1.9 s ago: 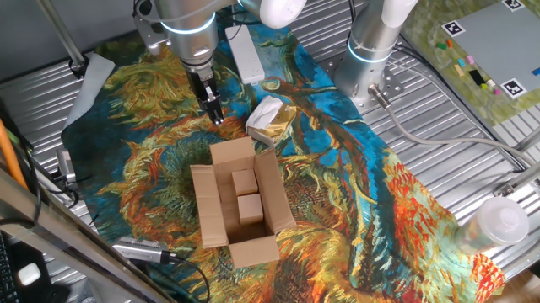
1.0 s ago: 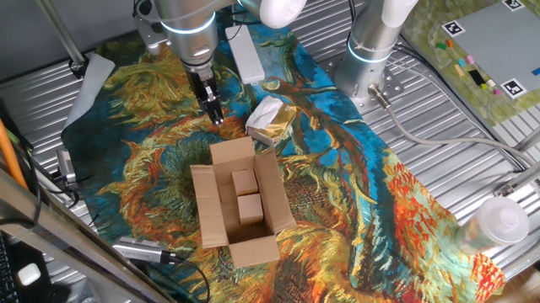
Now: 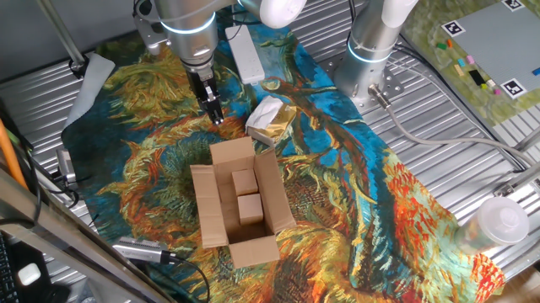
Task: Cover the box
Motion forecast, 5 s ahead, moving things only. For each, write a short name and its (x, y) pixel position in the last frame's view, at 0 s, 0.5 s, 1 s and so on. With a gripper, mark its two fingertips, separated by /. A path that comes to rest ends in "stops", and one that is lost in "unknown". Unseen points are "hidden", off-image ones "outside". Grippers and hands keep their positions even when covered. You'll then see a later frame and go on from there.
gripper: (216, 123)/(200, 95) (216, 123)/(200, 96) (213, 119)/(204, 104) (210, 114)/(208, 111) (209, 112)/(209, 112) (209, 112)/(209, 112) (209, 112)/(209, 112) (209, 112)/(209, 112) (209, 113)/(209, 113) (191, 121)/(191, 121) (199, 129)/(199, 129)

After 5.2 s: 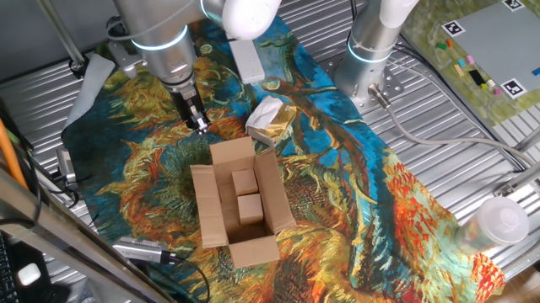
gripper: (201, 134)/(201, 134) (201, 134)/(201, 134) (203, 132)/(203, 132) (203, 132)/(203, 132) (203, 132)/(203, 132) (203, 132)/(203, 132) (210, 129)/(210, 129) (217, 137)/(217, 137) (220, 154)/(220, 154) (223, 171)/(223, 171) (225, 182)/(225, 182)

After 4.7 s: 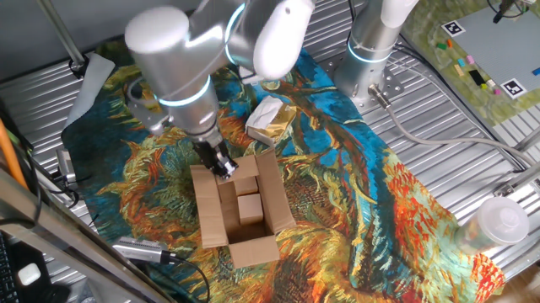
cardboard box: (242, 205) (242, 205) (242, 205) (241, 205) (237, 205) (233, 205) (227, 205) stops
gripper: (225, 179)/(225, 179) (226, 182)/(226, 182) (226, 183)/(226, 183) (226, 182)/(226, 182) (221, 181)/(221, 181) (211, 180)/(211, 180) (204, 178)/(204, 178) (203, 174)/(203, 174) (209, 176)/(209, 176) (215, 181)/(215, 181) (221, 191)/(221, 191)

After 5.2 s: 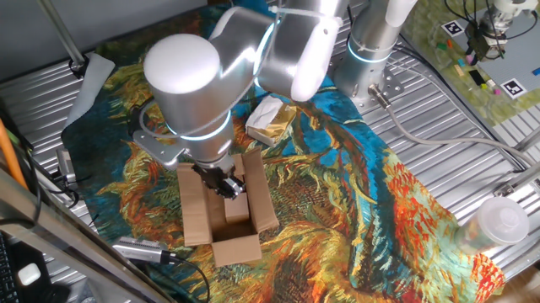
small pink block: (470, 60) (470, 60) (470, 60) (470, 60) (470, 60) (471, 59) (476, 53) (487, 48) (491, 47) (492, 48) (495, 50)
gripper: (225, 195)/(225, 195) (231, 202)/(231, 202) (231, 203)/(231, 203) (232, 201)/(232, 201) (232, 201)/(232, 201) (231, 202)/(231, 202) (233, 204)/(233, 204) (241, 239)/(241, 239) (249, 264)/(249, 264) (251, 272)/(251, 272) (250, 271)/(250, 271)

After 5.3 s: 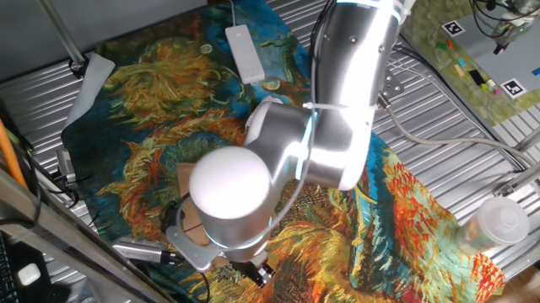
cardboard box: (226, 205) (226, 203) (225, 196) (224, 191) (224, 190) (224, 190) (224, 190) (224, 190) (226, 189) (229, 189) (233, 190)
small pink block: (497, 51) (514, 44) hidden hidden hidden hidden hidden hidden hidden hidden hidden
gripper: (249, 271)/(249, 271) (247, 261)/(247, 261) (244, 243)/(244, 243) (243, 232)/(243, 232) (239, 218)/(239, 218) (237, 213)/(237, 213) (234, 214)/(234, 214) (234, 214)/(234, 214) (245, 213)/(245, 213) (252, 209)/(252, 209) (260, 200)/(260, 200)

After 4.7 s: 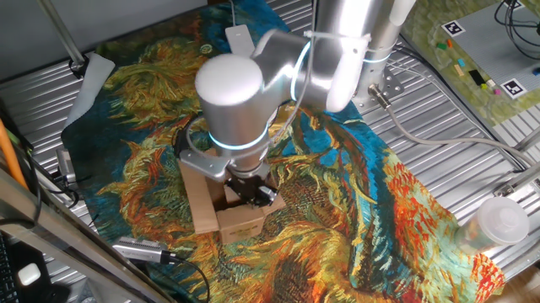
gripper: (255, 206)/(255, 206) (260, 200)/(260, 200) (252, 196)/(252, 196) (251, 188)/(251, 188) stops

